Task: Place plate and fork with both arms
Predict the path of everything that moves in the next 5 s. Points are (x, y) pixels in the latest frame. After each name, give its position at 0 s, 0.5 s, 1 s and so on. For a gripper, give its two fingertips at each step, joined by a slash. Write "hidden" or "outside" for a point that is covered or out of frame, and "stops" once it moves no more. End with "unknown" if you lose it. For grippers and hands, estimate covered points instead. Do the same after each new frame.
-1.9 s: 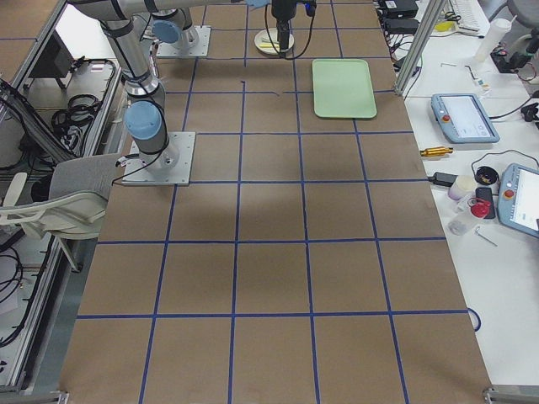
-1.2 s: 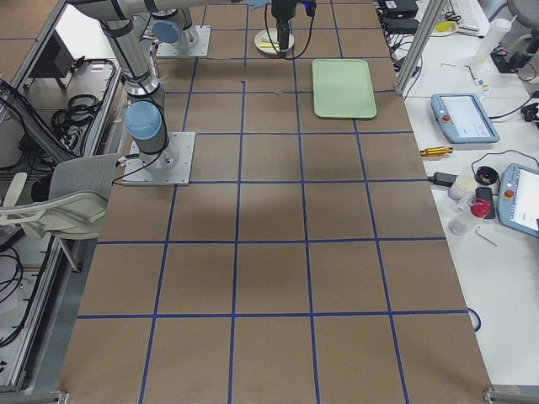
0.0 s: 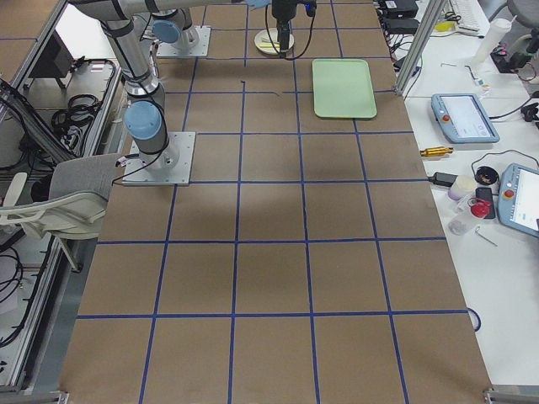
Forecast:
white round plate: (274, 41) (274, 41) (274, 41) (274, 41) (274, 41) (274, 41) (287, 39) (301, 37) (315, 45) (331, 63) (347, 82)
yellow fork: (273, 45) (273, 45) (273, 45) (273, 45) (273, 45) (273, 45) (286, 43) (299, 41) (314, 49) (329, 67) (345, 86)
pale green spoon: (274, 39) (274, 39) (274, 39) (274, 39) (274, 39) (274, 39) (287, 37) (300, 35) (314, 43) (330, 61) (345, 79)
left gripper: outside outside outside outside outside (275, 34)/(275, 31) (286, 30)/(286, 28) (297, 27)/(297, 25) (311, 34)/(311, 32) (326, 52)/(326, 49) (342, 69)/(342, 66)

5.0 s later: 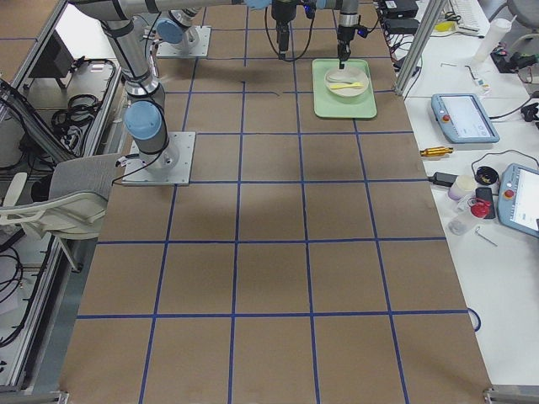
left gripper: (342, 69)/(342, 66) (332, 47)/(332, 45) (322, 25)/(322, 23) outside outside (277, 8)/(277, 5) stops
right gripper: (282, 59)/(282, 56) (282, 59)/(282, 56) (282, 59)/(282, 56) (282, 59)/(282, 56) (284, 59)/(284, 56) (291, 61)/(291, 58) (309, 69)/(309, 66) (332, 80)/(332, 76) (341, 89)/(341, 86) stops

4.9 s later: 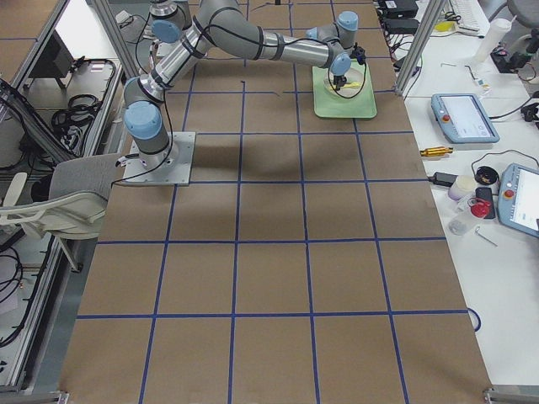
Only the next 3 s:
yellow fork: (344, 86) (345, 83) (346, 84) (344, 93) (342, 102) (341, 109) (341, 109)
right gripper: (338, 89)/(338, 87) (339, 87)/(339, 84) (339, 88)/(339, 85) (337, 96)/(337, 93) (336, 104)/(336, 101) (332, 102)/(332, 99) (325, 78)/(325, 75)

